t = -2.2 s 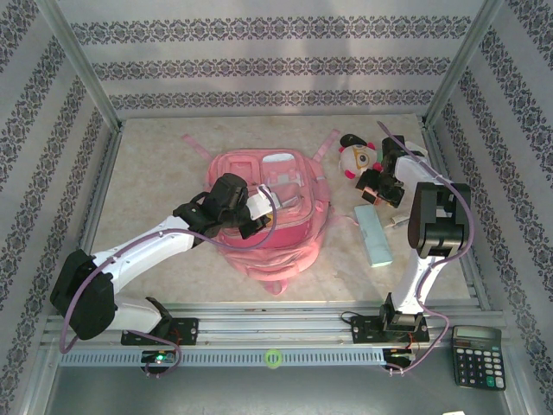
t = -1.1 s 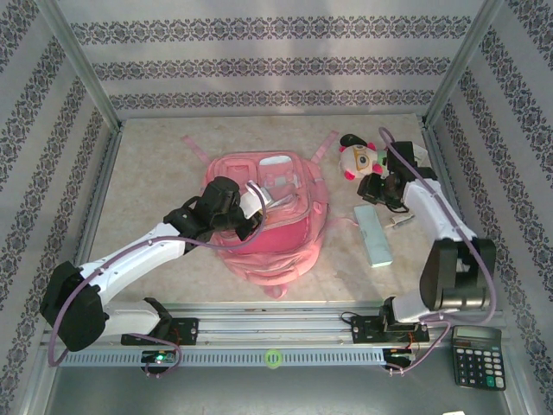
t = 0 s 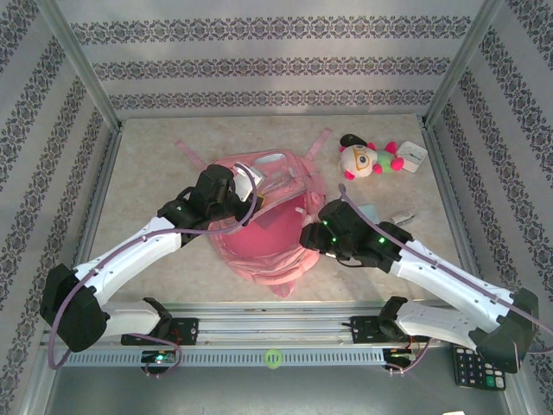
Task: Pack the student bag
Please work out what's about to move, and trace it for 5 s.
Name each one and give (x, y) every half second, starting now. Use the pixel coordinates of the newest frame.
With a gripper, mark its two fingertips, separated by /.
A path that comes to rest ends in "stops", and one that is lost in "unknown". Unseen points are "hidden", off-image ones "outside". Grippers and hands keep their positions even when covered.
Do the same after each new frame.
pink highlighter: (312, 217) (284, 220) (260, 229) (256, 227) (255, 227) hidden hidden hidden hidden hidden hidden
robot's left gripper: (261, 197)/(261, 197) (263, 195)/(263, 195) (264, 191)/(264, 191) (264, 191)/(264, 191) (264, 192)/(264, 192) (264, 189)/(264, 189) (257, 186)/(257, 186) (255, 189)/(255, 189) (255, 189)/(255, 189) (257, 191)/(257, 191) (260, 191)/(260, 191)
robot's right gripper: (305, 238)/(322, 244) (281, 235)/(298, 240) (262, 221)/(285, 230) (267, 251)/(278, 257) (257, 242)/(264, 249) (240, 206)/(244, 210) (258, 212)/(268, 221) (322, 210)/(346, 218) (364, 230)/(392, 240) (349, 236)/(376, 244) (353, 240)/(379, 246)

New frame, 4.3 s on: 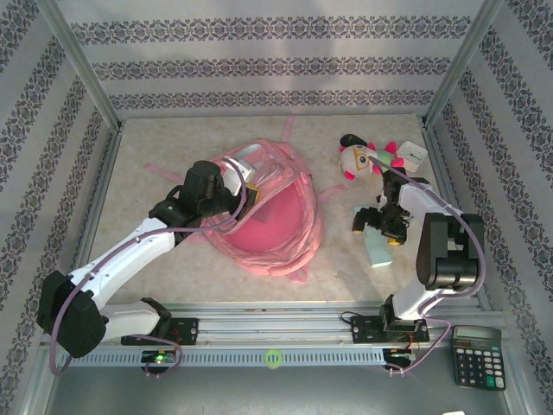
pale teal pencil case: (373, 235) (370, 235) (367, 234) (341, 217) (294, 221) (267, 214) (263, 207) (261, 200) hidden hidden hidden
robot's left gripper: (256, 190)/(256, 190) (259, 191)/(260, 191) (260, 191)/(260, 191) (260, 191)/(260, 191) (260, 190)/(260, 190) (260, 189)/(261, 189) (261, 189)/(261, 189) (261, 189)/(261, 190) (246, 180)/(259, 188) (228, 207)/(236, 208) (234, 229)/(240, 229)
robot's right gripper: (358, 232)/(386, 241) (351, 239)/(379, 246) (356, 239)/(373, 243) (328, 222)/(343, 228) (284, 222)/(298, 232) (267, 210)/(282, 224) (258, 231)/(268, 241) (260, 209)/(268, 218) (308, 214)/(322, 226) (279, 207)/(289, 210) (276, 231)/(287, 233)

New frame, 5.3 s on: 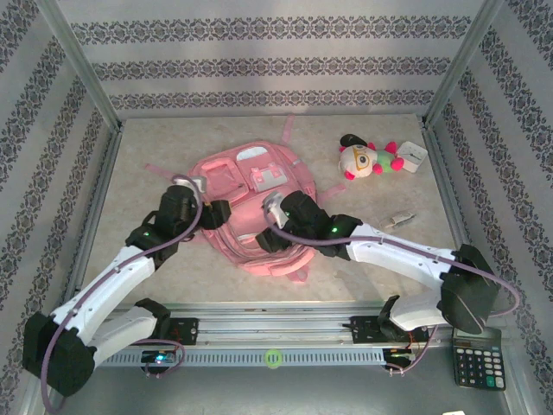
pink backpack: (257, 208) (256, 207) (255, 202) (255, 198) (254, 198) (253, 198) (248, 198) stops
robot's left gripper: (210, 207)/(227, 206) (197, 220)/(212, 215) (213, 225)/(224, 221) (220, 224)/(223, 223) (221, 225)/(221, 225) (221, 229)/(221, 229) (241, 246)/(241, 246) (261, 245)/(270, 252) (251, 225)/(253, 247) (262, 217)/(258, 238) (262, 221)/(262, 221)
robot's right gripper: (260, 237)/(276, 223) (273, 266)/(273, 247) (282, 252)/(284, 238) (287, 245)/(290, 233) (286, 239)/(295, 222) (304, 233)/(323, 237) (298, 226)/(307, 232) (303, 215)/(314, 222) (306, 223)/(321, 224) (308, 231)/(323, 230) (294, 248)/(308, 242)

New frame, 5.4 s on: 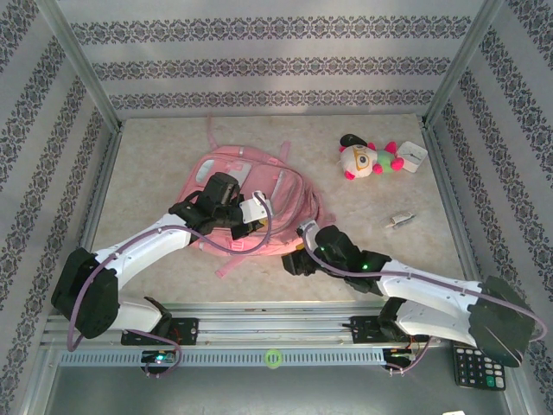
pink backpack: (251, 201) (251, 202) (251, 202) (251, 208) (251, 208) (251, 208) (251, 208) (247, 209) (242, 209) (238, 210) (236, 212)
robot's left gripper: (264, 219)/(265, 220) (266, 217)/(266, 218) (266, 215)/(266, 217) (269, 215)/(269, 216) (268, 217)/(269, 218) (268, 217)/(269, 218) (268, 217)/(269, 218) (262, 226)/(262, 228) (234, 216)/(236, 234) (253, 232)/(256, 253) (249, 243)/(249, 246)
robot's right gripper: (283, 257)/(296, 249) (270, 246)/(284, 241) (272, 237)/(274, 236) (280, 239)/(283, 238) (279, 236)/(287, 236) (282, 234)/(291, 233) (289, 234)/(289, 234) (294, 237)/(295, 237) (274, 252)/(274, 252) (276, 253)/(276, 253) (291, 241)/(291, 241)

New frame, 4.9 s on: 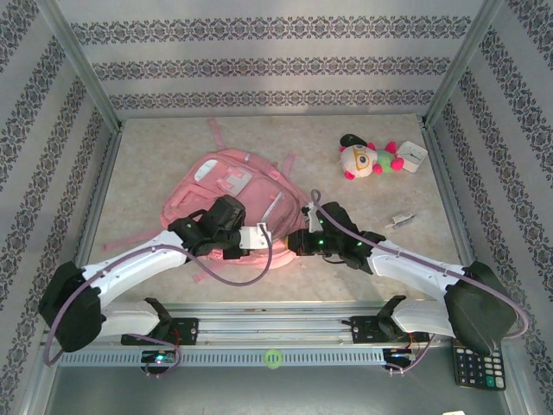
pink backpack: (238, 210) (232, 217) (232, 216) (231, 217) (231, 222) (230, 226) (230, 226) (231, 227) (232, 229) (236, 226) (237, 225)
robot's left gripper: (255, 239)/(255, 242) (225, 243)/(225, 248) (227, 235)/(231, 257) (257, 247)/(257, 253) (232, 253)/(232, 255) (260, 236)/(265, 264) (263, 252)/(263, 253) (249, 267)/(249, 267) (264, 261)/(264, 261) (273, 218)/(282, 245) (190, 230)/(214, 227)
robot's right gripper: (287, 242)/(287, 242) (276, 252)/(277, 252) (267, 258)/(267, 258) (267, 259)/(268, 259) (284, 250)/(284, 250) (278, 259)/(278, 259) (282, 252)/(282, 252) (282, 221)/(282, 221) (303, 199)/(308, 200) (304, 235)/(315, 241) (286, 237)/(295, 242)

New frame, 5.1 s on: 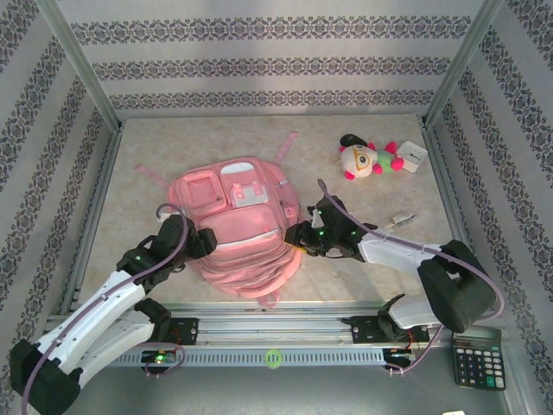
pink backpack: (237, 225) (246, 220) stops
robot's left gripper: (190, 243)/(210, 236) (210, 235)/(228, 230) (207, 207)/(230, 216) (250, 228)/(253, 254) (261, 225)/(260, 253) (257, 230)/(256, 257) (253, 238)/(254, 239) (252, 239)/(252, 241) (251, 238)/(252, 239) (252, 236)/(252, 237) (253, 231)/(254, 232)
robot's right gripper: (284, 240)/(292, 245) (279, 254)/(283, 256) (289, 234)/(297, 237) (320, 221)/(329, 222) (316, 225)/(325, 226) (313, 228)/(324, 227) (310, 234)/(318, 224) (286, 235)/(286, 219) (280, 234)/(279, 224) (282, 231)/(282, 231) (274, 242)/(274, 242)

